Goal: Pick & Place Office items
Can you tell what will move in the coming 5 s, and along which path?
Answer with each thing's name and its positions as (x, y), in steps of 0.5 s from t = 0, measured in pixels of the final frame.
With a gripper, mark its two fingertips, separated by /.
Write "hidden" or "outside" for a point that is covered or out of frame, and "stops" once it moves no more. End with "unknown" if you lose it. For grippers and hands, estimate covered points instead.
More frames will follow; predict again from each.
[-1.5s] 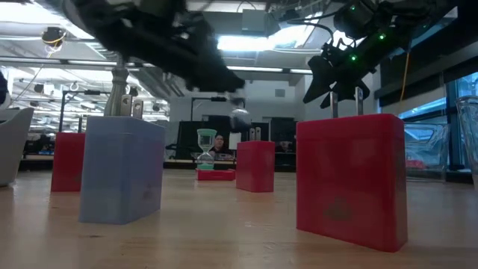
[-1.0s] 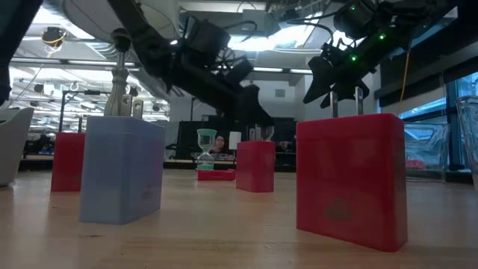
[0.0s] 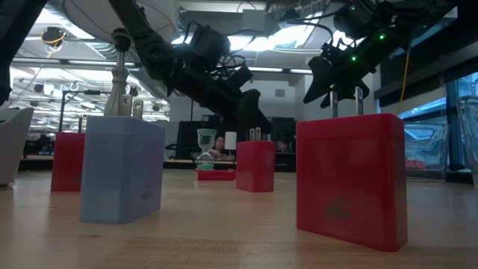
black hourglass with pale sand: (261, 153) (261, 153) (261, 153) (261, 153) (261, 153) (261, 153) (261, 153) (299, 119) (332, 105) (347, 114) hidden
robot's left gripper: (262, 128)/(272, 128) (243, 90)/(252, 87) (196, 76)/(204, 70) (184, 82)/(192, 75) stops
robot's right gripper: (304, 102)/(320, 107) (298, 97)/(310, 105) (271, 79)/(276, 89) (252, 108)/(261, 115) (247, 129)/(257, 134) (245, 133)/(254, 138) (247, 134)/(253, 137) (278, 98)/(285, 103) (322, 83)/(330, 86) (337, 114)/(346, 117) (347, 131)/(355, 133)

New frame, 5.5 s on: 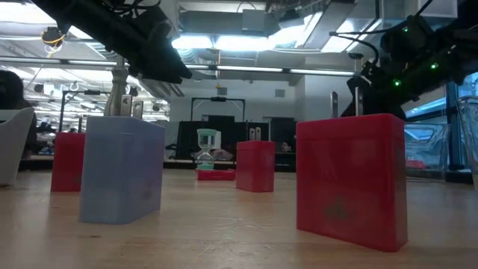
mint green hourglass: (206, 149) (206, 149) (206, 149) (206, 149) (206, 149) (206, 149) (206, 149) (211, 145) (245, 133) (286, 144) (285, 152)
robot's left gripper: (182, 82)/(191, 77) (178, 82)/(188, 78) (185, 108)/(199, 104) (206, 121)/(219, 122) (205, 131)/(218, 135) (204, 130)/(217, 135) (205, 138)/(218, 138) (209, 136)/(218, 135) (252, 115)/(261, 113) (288, 131)/(297, 130) (286, 138)/(295, 139)
robot's right gripper: (337, 120)/(346, 124) (330, 109)/(341, 115) (328, 102)/(338, 109) (328, 103)/(339, 110) (330, 108)/(340, 114) (330, 108)/(341, 114) (331, 112)/(342, 117) stops

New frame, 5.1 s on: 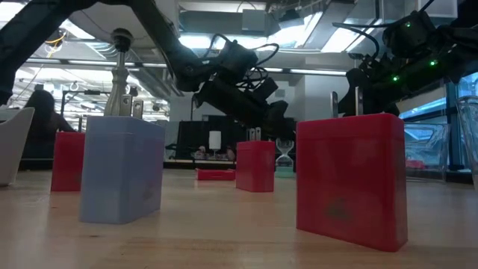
robot's left gripper: (286, 138)/(296, 139) (278, 113)/(287, 113) (255, 90)/(263, 88) (234, 112)/(242, 113) (160, 108)/(166, 112) (139, 105)/(144, 103) (137, 105)/(147, 99) (142, 105)/(156, 95) (141, 119)/(155, 116) (141, 121)/(155, 121) (137, 134)/(153, 133)

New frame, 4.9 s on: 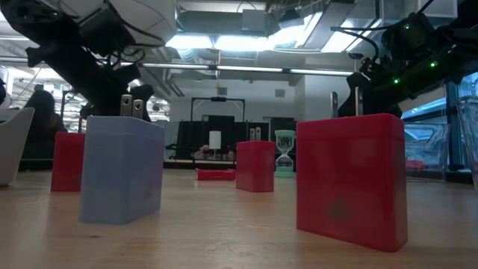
black hourglass with orange sand: hidden hidden (171, 132) (206, 138) (242, 145) (254, 152) stops
robot's left gripper: (138, 133)/(154, 132) (143, 132)/(155, 131) (168, 115)/(178, 111) (212, 115)/(222, 111) (239, 126)/(250, 124) (249, 136)/(261, 135) (252, 134)/(265, 132) (250, 112)/(263, 108) (219, 93)/(231, 94) (196, 108)/(208, 112) (188, 112)/(199, 118)
robot's right gripper: (334, 116)/(345, 121) (334, 116)/(345, 121) (334, 116)/(345, 121) (334, 116)/(345, 121) (334, 117)/(345, 122) (334, 118)/(346, 122) (335, 118)/(346, 123) (334, 117)/(345, 122) (323, 96)/(330, 106) (304, 91)/(310, 101) (275, 114)/(282, 117)

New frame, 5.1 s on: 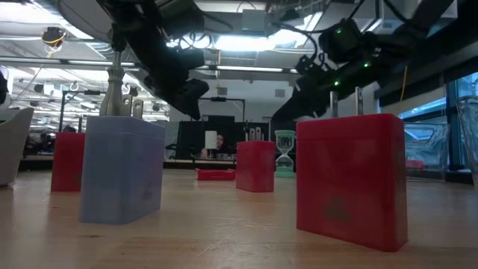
mint green hourglass: (285, 154) (285, 154) (285, 153) (290, 136) (326, 108) hidden hidden hidden hidden hidden hidden
robot's right gripper: (272, 118)/(280, 121) (274, 139)/(283, 140) (275, 139)/(282, 141) (279, 124)/(286, 127) (317, 85)/(323, 89) (365, 109)/(376, 109) (375, 132)/(388, 132) (368, 126)/(380, 127) (361, 121)/(370, 125) (364, 128)/(375, 132) (364, 130)/(375, 133)

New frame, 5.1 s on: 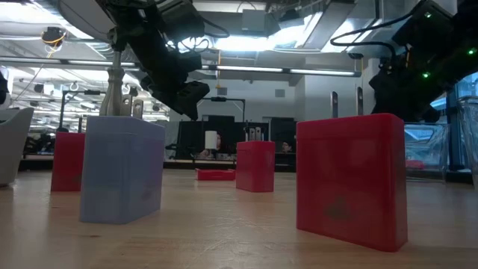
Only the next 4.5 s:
black hourglass with orange sand: (254, 152) (254, 152) (254, 152) (254, 152) (254, 152) (254, 152) (254, 152) (257, 150) (279, 129) (307, 102)
robot's left gripper: (183, 113)/(196, 119) (184, 114)/(196, 119) (200, 116)/(210, 119) (200, 116)/(209, 120) (195, 118)/(203, 123) (192, 117)/(201, 123) stops
robot's right gripper: (364, 129)/(375, 133) (346, 95)/(361, 103) (321, 70)/(331, 80) (283, 73)/(289, 80) (255, 92)/(265, 103) (236, 131)/(248, 132) (241, 137)/(253, 139) (243, 137)/(250, 139) (260, 110)/(267, 114) (322, 87)/(331, 91)

